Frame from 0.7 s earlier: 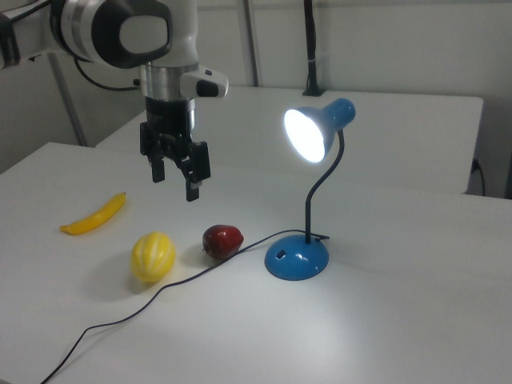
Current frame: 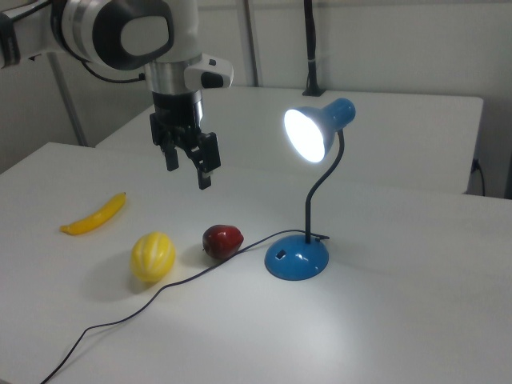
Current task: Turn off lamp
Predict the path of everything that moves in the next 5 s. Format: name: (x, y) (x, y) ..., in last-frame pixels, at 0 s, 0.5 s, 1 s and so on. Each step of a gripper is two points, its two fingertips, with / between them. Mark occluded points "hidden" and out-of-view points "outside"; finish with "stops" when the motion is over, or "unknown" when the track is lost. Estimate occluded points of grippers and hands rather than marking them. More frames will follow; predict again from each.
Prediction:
gripper: (205, 186)/(176, 170) (197, 184)/(188, 178) (224, 191)/(224, 191) (251, 208)/(251, 208) (267, 222)/(267, 221) (280, 244)/(280, 244) (284, 253)/(284, 253) (282, 255)/(282, 255) stops

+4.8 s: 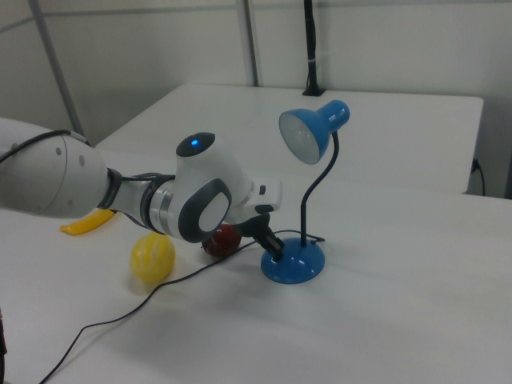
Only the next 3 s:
gripper: (279, 257)/(279, 257) (279, 257)/(279, 257) (279, 257)/(278, 257) (278, 257)/(278, 257) (261, 277)/(261, 277) (209, 240)/(205, 237) (166, 199)/(145, 186)

